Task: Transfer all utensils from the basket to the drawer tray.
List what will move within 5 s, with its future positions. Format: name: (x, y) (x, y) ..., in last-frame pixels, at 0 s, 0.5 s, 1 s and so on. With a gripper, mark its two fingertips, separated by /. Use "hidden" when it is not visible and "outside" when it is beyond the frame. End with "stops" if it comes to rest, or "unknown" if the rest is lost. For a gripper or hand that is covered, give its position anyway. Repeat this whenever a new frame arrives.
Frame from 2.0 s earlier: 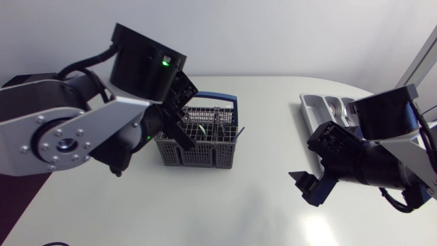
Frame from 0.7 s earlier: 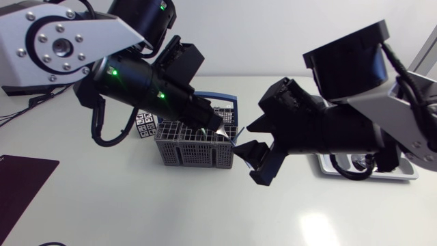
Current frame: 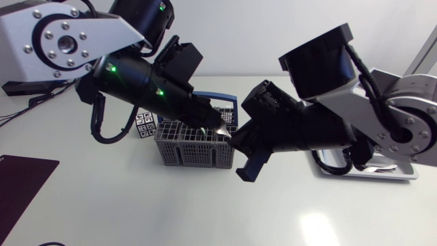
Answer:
small metal spoon: (233, 143) (230, 141) (265, 151) (342, 160) (379, 161) (386, 164) (381, 166) (379, 166) (379, 166) (379, 166) hidden
robot's left gripper: (220, 124)/(221, 124) (217, 117)/(224, 120) (193, 85)/(209, 88) (186, 96)/(202, 100) (183, 103)/(199, 109) (180, 116)/(196, 123) (183, 118)/(199, 124) (188, 123)/(204, 130) (190, 124)/(209, 129) (186, 128)/(213, 135) (184, 128)/(215, 130)
robot's right gripper: (228, 145)/(233, 139) (229, 144)/(229, 143) (258, 158)/(258, 158) (337, 168)/(337, 168) (378, 165)/(378, 165) (386, 168)/(386, 166) (382, 172)/(387, 156) (351, 166)/(360, 144) (323, 174)/(331, 150) (318, 179)/(326, 154) (315, 182)/(323, 157)

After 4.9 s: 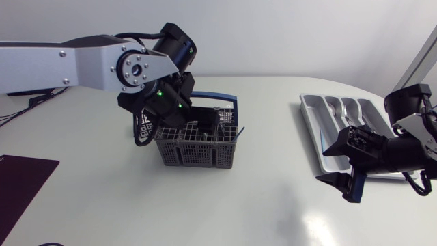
green plastic spoon: (203, 135) (203, 135) (203, 135) (203, 135) (205, 135) (201, 134) (199, 131) (200, 127) (197, 122) (192, 132) (195, 165)
robot's left gripper: (183, 126)/(213, 131) (184, 139)/(214, 133) (193, 133)/(214, 127) (199, 131)/(209, 128) (204, 129)/(206, 129) (204, 129)/(204, 129) (202, 118)/(203, 118) (202, 112)/(202, 112) (197, 116)/(197, 116) (192, 128)/(192, 128) (180, 167)/(180, 167)
robot's right gripper: (315, 181)/(323, 157) (314, 187)/(321, 162) (314, 189)/(321, 164) (313, 190)/(320, 165) (313, 191)/(320, 165) (312, 194)/(319, 168) (313, 194)/(320, 168) (311, 194)/(318, 167) (308, 194)/(314, 167) (305, 194)/(311, 166) (290, 201)/(295, 167)

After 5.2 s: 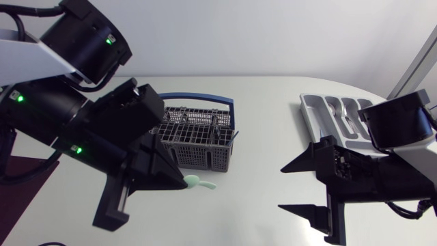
green plastic spoon: (199, 182) (227, 223) (242, 219) (243, 215) (253, 205) (322, 173) (365, 166) (370, 167) (375, 167) stops
robot's left gripper: (184, 188)/(184, 188) (212, 231)/(212, 232) (229, 227)/(229, 227) (231, 217)/(231, 217) (235, 157)/(233, 199) (210, 122)/(224, 149) (204, 123)/(221, 146) (193, 118)/(213, 134) (191, 120)/(212, 134) (191, 124)/(213, 135) (196, 126)/(222, 133)
robot's right gripper: (278, 210)/(282, 173) (247, 231)/(248, 186) (238, 225)/(239, 197) (238, 217)/(238, 213) (249, 210)/(249, 210) (316, 177)/(316, 177) (359, 169)/(359, 169) (383, 155)/(383, 155) (384, 168)/(386, 161) (387, 175)/(397, 155) (366, 174)/(381, 151)

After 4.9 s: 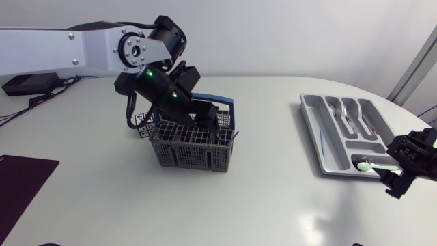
small metal spoon: (216, 137) (216, 137) (216, 137) (217, 137) (217, 137) (218, 133) (218, 129) (215, 122) (215, 126) (230, 163) (242, 188)
robot's left gripper: (195, 125)/(220, 131) (199, 129)/(226, 135) (204, 127)/(231, 134) (207, 129)/(233, 135) (211, 131)/(237, 136) (211, 125)/(239, 130) (209, 115)/(236, 117) (203, 108)/(230, 110) (205, 119)/(205, 119) (226, 169)/(226, 169) (239, 194)/(239, 194)
robot's right gripper: (371, 171)/(387, 149) (354, 178)/(369, 154) (351, 179)/(366, 156) (352, 178)/(367, 154) (352, 180)/(367, 156) (350, 181)/(364, 156) (350, 182)/(364, 156) (345, 182)/(359, 155) (319, 183)/(332, 154) (275, 200)/(283, 163) (248, 208)/(252, 178)

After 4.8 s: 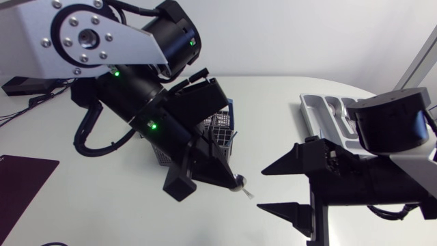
small metal spoon: (241, 186) (244, 190) (248, 195) (272, 185) (325, 166) (369, 156) (389, 156) (384, 164) (384, 168) stops
robot's left gripper: (235, 188)/(235, 188) (239, 195)/(239, 195) (240, 196)/(240, 196) (231, 154)/(238, 185) (219, 124)/(236, 146) (213, 124)/(231, 146) (211, 126)/(229, 149) (210, 127)/(228, 151) (217, 132)/(235, 159) (226, 125)/(242, 149) (233, 129)/(238, 136)
robot's right gripper: (256, 209)/(262, 174) (245, 207)/(247, 185) (243, 203)/(243, 198) (259, 196)/(259, 196) (324, 164)/(324, 164) (373, 153)/(373, 153) (387, 161)/(387, 161) (383, 174)/(390, 165) (381, 179)/(398, 157) (363, 172)/(382, 149) (351, 170)/(370, 146)

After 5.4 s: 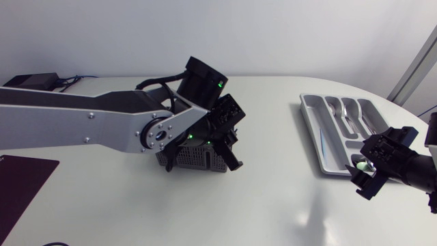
blue chopstick: (227, 142) (224, 139) (225, 126) (226, 109) (230, 121) (234, 133) (238, 143) (250, 142) (304, 130) (339, 129) (341, 135)
robot's left gripper: (236, 133)/(237, 135) (233, 132)/(234, 133) (231, 109)/(231, 109) (227, 86)/(228, 87) (231, 106)/(232, 106) (236, 116)/(237, 117) (237, 117)/(237, 117) (227, 94)/(227, 95) (180, 69)/(180, 69) (138, 90)/(158, 95) (121, 107)/(140, 114)
robot's right gripper: (344, 168)/(363, 144) (336, 169)/(355, 143) (318, 173)/(336, 146) (288, 162)/(307, 133) (246, 166)/(263, 140) (232, 163)/(241, 148) (235, 159)/(236, 157) (245, 161)/(245, 161) (306, 138)/(306, 138) (335, 137)/(336, 136) (334, 142)/(340, 142)

